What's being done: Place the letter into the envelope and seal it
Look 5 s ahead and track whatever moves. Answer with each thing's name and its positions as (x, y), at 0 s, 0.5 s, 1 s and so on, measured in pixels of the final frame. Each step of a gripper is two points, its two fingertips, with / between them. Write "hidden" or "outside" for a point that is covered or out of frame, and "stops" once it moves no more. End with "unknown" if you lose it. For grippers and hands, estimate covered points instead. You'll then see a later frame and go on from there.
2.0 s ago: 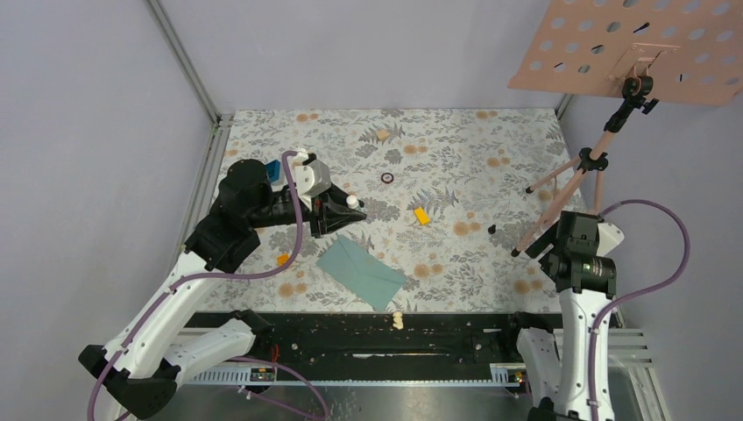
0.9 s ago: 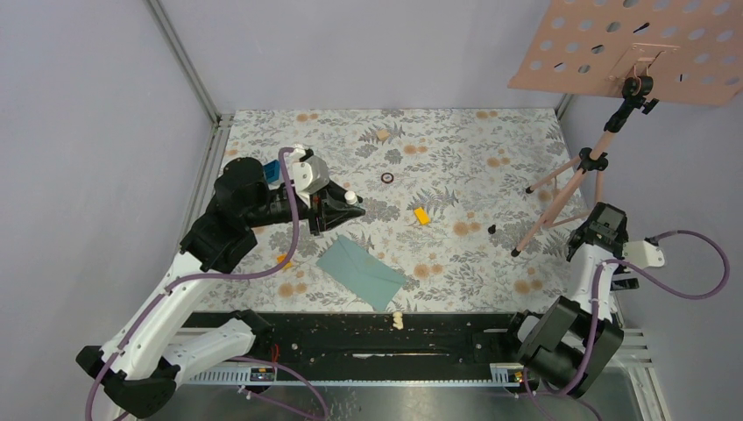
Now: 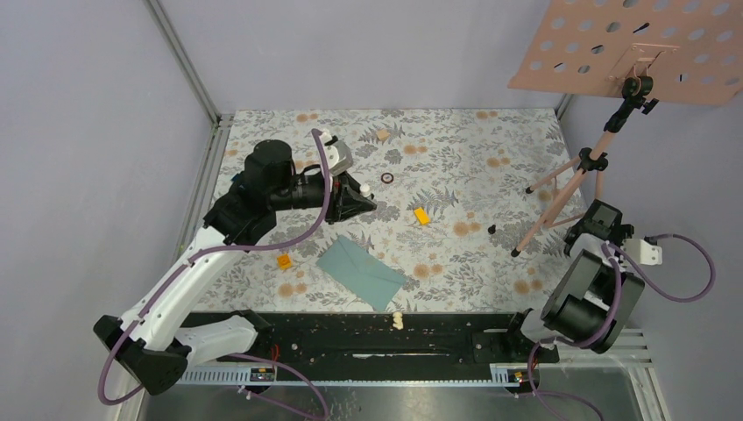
white and green glue stick: (367, 192) (371, 188) (374, 186) (376, 186) (376, 186) (376, 186) (376, 186) (375, 186) (372, 187) (365, 198) (358, 208)
robot's left gripper: (374, 197)/(377, 204) (379, 193)/(382, 200) (381, 192)/(384, 198) (383, 192)/(385, 199) (383, 192)/(385, 199) (383, 192)/(385, 199) (382, 192)/(385, 199) (382, 192)/(384, 198) (378, 193)/(381, 200) (371, 204)/(373, 211) (364, 212)/(366, 219)
robot's right gripper: (610, 247)/(609, 277) (609, 233)/(609, 263) (613, 234)/(611, 263) (612, 239)/(610, 268) (617, 242)/(619, 271) (614, 236)/(616, 265) (603, 239)/(606, 268) (599, 240)/(604, 268) (596, 237)/(611, 264) (598, 237)/(617, 261) (601, 251)/(622, 276)

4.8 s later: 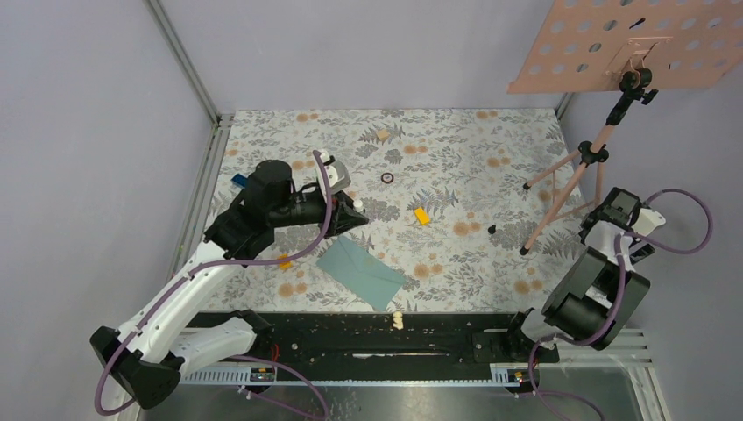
robot's right gripper: (598, 246)/(619, 271) (596, 253)/(620, 275) (575, 254)/(601, 266) (583, 248)/(609, 255) (585, 250)/(608, 255) (588, 251)/(608, 255) (591, 257)/(611, 261) (593, 256)/(610, 260) (598, 257)/(605, 258) stops

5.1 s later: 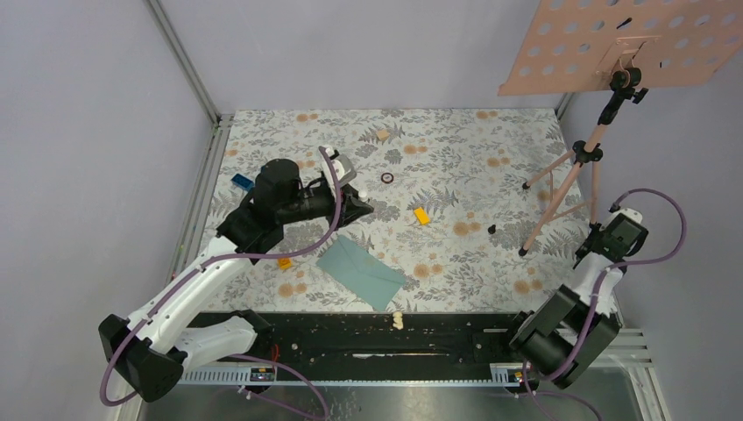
white and green glue stick: (365, 198) (365, 188) (367, 183) (369, 184) (370, 185) (370, 187) (370, 190) (368, 198) (363, 207) (363, 211) (362, 214)
robot's left gripper: (370, 201)/(373, 207) (372, 191)/(376, 196) (373, 185)/(377, 190) (375, 188)/(379, 192) (374, 186)/(379, 190) (375, 187)/(380, 191) (378, 189)/(383, 192) (368, 194)/(373, 196) (366, 199)/(371, 201) (365, 204)/(370, 206) (365, 207)/(369, 209)
robot's right gripper: (590, 256)/(596, 259) (581, 251)/(588, 254) (604, 249)/(611, 254) (634, 208)/(642, 214) (601, 189)/(607, 194) (536, 188)/(541, 191) (462, 214)/(467, 216) (447, 236)/(453, 237) (440, 243)/(447, 244) (432, 250)/(441, 249) (428, 246)/(444, 245)

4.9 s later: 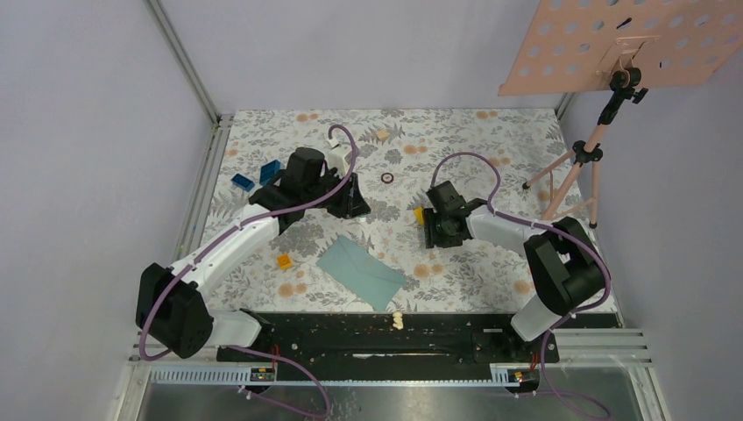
robot's right gripper: (428, 246)/(443, 245) (436, 233)/(454, 234) (445, 247)/(464, 258) (451, 236)/(467, 249) (445, 230)/(458, 242) (440, 231)/(456, 242) (444, 231)/(465, 230) (448, 249)/(463, 238) (446, 250)/(456, 242) stops

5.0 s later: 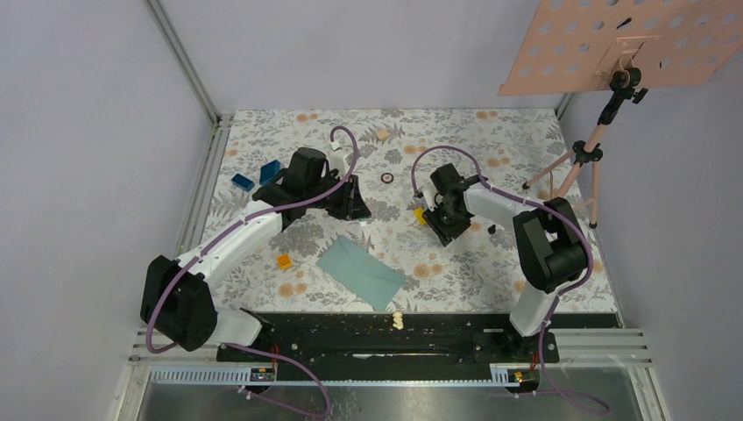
robot's right gripper: (444, 244)/(453, 238) (444, 235)/(450, 232) (426, 222)/(432, 224) (434, 225)/(438, 230) (437, 236)/(440, 242) (436, 242)/(438, 248) (430, 238)/(435, 251) (427, 244)/(440, 255) (427, 236)/(445, 236) (434, 247)/(444, 246) (435, 246)/(445, 244)

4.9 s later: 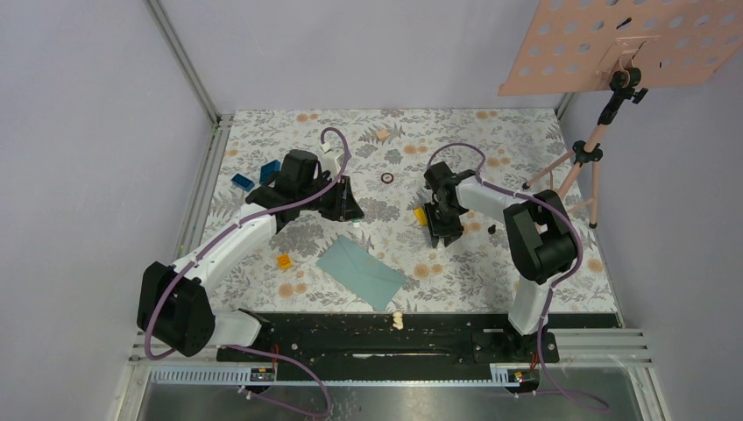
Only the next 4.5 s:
white and green glue stick: (356, 219) (356, 219) (358, 220) (359, 221) (359, 222) (359, 222) (360, 227) (361, 228) (366, 233) (378, 230)
robot's left gripper: (358, 213)/(363, 214) (358, 213)/(363, 214) (360, 214)/(365, 216) (361, 215)/(365, 216) (361, 217)/(365, 218) (361, 217)/(365, 218) (363, 221)/(368, 222) (364, 222)/(368, 223) (372, 230)/(375, 231) (386, 232)/(387, 234)
robot's right gripper: (435, 246)/(445, 244) (436, 244)/(442, 243) (431, 239)/(438, 238) (432, 241)/(443, 241) (432, 244)/(445, 244) (434, 245)/(444, 244) (437, 244)/(443, 243) (437, 243)/(443, 243) (430, 232)/(435, 232) (418, 206)/(423, 207)

